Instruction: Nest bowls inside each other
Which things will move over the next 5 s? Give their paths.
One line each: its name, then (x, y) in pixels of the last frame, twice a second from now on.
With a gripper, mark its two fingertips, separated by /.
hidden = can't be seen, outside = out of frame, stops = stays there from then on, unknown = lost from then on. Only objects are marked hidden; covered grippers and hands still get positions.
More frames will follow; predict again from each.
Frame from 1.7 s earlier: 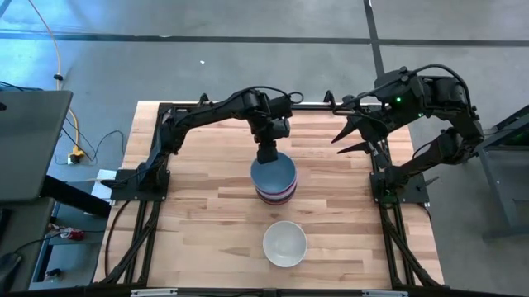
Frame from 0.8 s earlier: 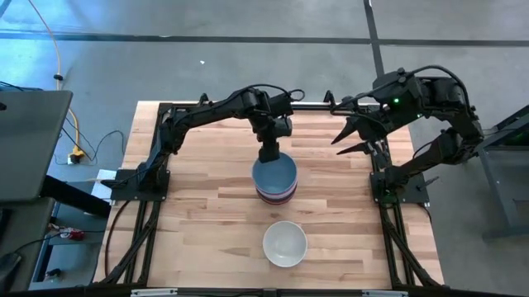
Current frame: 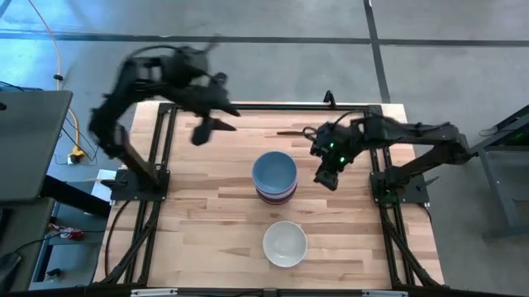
white bowl: (285, 243) (285, 243) (285, 243) (281, 246) (281, 246) (281, 246) (286, 251) (288, 243) (286, 209) (284, 173) (275, 171)
robot's left gripper: (242, 119)/(238, 132) (199, 110)/(195, 125) (203, 120)/(199, 135) (189, 117)/(185, 133) (191, 117)/(186, 133) (191, 118)/(187, 133) (191, 118)/(187, 133) (192, 119)/(187, 134) (198, 131)/(193, 145) (191, 129)/(187, 143) (190, 131)/(186, 145)
robot's right gripper: (314, 182)/(316, 176) (307, 215)/(309, 209) (304, 232)/(307, 226) (300, 235)/(303, 230) (296, 238)/(299, 233) (298, 241)/(300, 235) (297, 238)/(297, 237) (298, 227)/(298, 227) (296, 188)/(296, 188) (294, 155)/(294, 155) (284, 151)/(284, 151)

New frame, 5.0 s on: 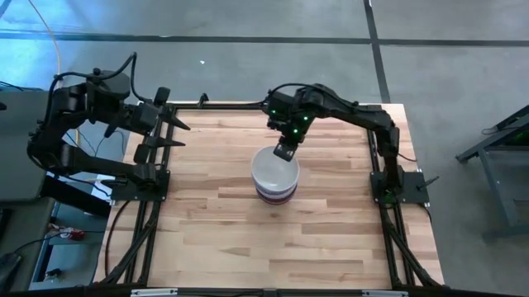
robot's left gripper: (190, 131)/(186, 145) (193, 134)/(188, 148) (189, 137)/(185, 151) (184, 136)/(179, 150) (189, 140)/(184, 154) (184, 139)/(180, 152) (185, 138)/(181, 152) (187, 139)/(183, 153) (187, 139)/(183, 153) (187, 139)/(183, 153) (195, 146)/(190, 159)
robot's right gripper: (284, 151)/(284, 151) (285, 150)/(285, 150) (283, 155)/(283, 155) (283, 158)/(283, 158) (283, 159)/(283, 159) (282, 163)/(284, 159) (282, 164)/(286, 158) (279, 157)/(282, 152) stops

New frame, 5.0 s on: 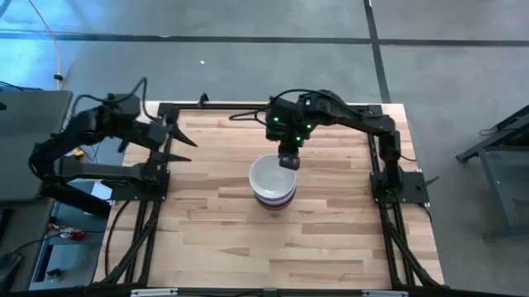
robot's left gripper: (195, 146)/(190, 159) (199, 143)/(195, 158) (183, 131)/(181, 146) (180, 116)/(181, 131) (185, 114)/(187, 129) (193, 117)/(194, 131) (206, 126)/(205, 140) (202, 127)/(202, 141) (199, 122)/(201, 135) (198, 129)/(200, 141) (200, 140)/(200, 152)
robot's right gripper: (279, 158)/(280, 152) (297, 152)/(294, 142) (361, 133)/(359, 122) (373, 122)/(374, 112) (378, 113)/(381, 105) (358, 125)/(362, 118) (357, 132)/(360, 125) (358, 139)/(360, 132) (354, 144)/(355, 138) (339, 152)/(340, 146) (335, 163)/(336, 156)

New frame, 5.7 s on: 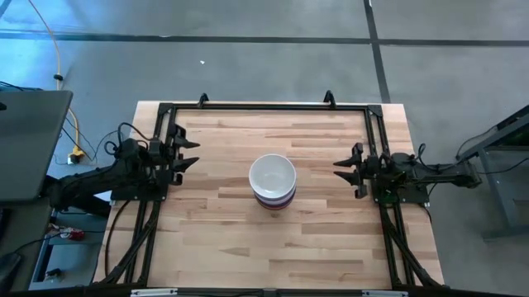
robot's left gripper: (201, 145)/(200, 158) (201, 157)/(198, 169) (205, 158)/(202, 170) (211, 161)/(210, 172) (211, 169)/(209, 180) (214, 171)/(212, 180) (214, 174)/(213, 182) (214, 172)/(213, 181) (214, 173)/(213, 182) (210, 166)/(209, 176) (204, 171)/(202, 180)

